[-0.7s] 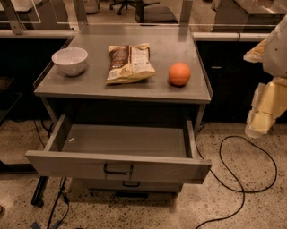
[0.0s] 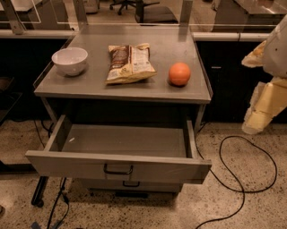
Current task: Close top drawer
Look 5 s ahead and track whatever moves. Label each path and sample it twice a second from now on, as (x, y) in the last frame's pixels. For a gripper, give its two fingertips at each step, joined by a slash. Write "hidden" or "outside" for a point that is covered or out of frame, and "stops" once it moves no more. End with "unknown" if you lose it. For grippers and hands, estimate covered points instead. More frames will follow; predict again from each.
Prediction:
robot gripper: (243, 63)/(247, 131) (239, 82)/(240, 112) (237, 91)/(238, 102) (236, 96)/(237, 100) (229, 114)/(230, 119) (219, 137)/(220, 142) (213, 147)/(214, 152) (204, 150)/(204, 154) (195, 155)/(196, 159) (189, 169)/(190, 173) (183, 180)/(184, 184)

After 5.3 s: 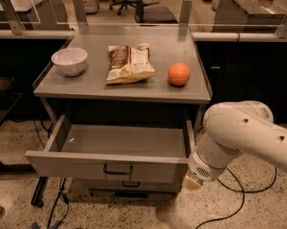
gray top drawer: (121, 149) (121, 147) (122, 145) (122, 143) (123, 140) (123, 137) (124, 133) (124, 129) (125, 126) stops
robot gripper: (183, 182)/(184, 186) (179, 175)/(180, 179) (175, 169)/(175, 172) (171, 163)/(172, 166) (169, 159)/(170, 162) (166, 152)/(166, 156) (166, 144)/(166, 148) (168, 136)/(169, 139) (172, 128)/(172, 131) (173, 126)/(173, 129) (181, 130)/(181, 133)

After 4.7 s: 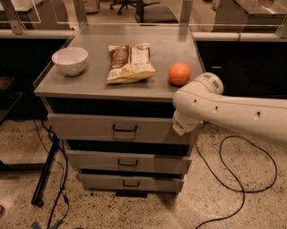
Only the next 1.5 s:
robot gripper: (173, 126)/(174, 129) (185, 132)/(185, 136) (196, 138)/(197, 142) (204, 143)/(205, 147)

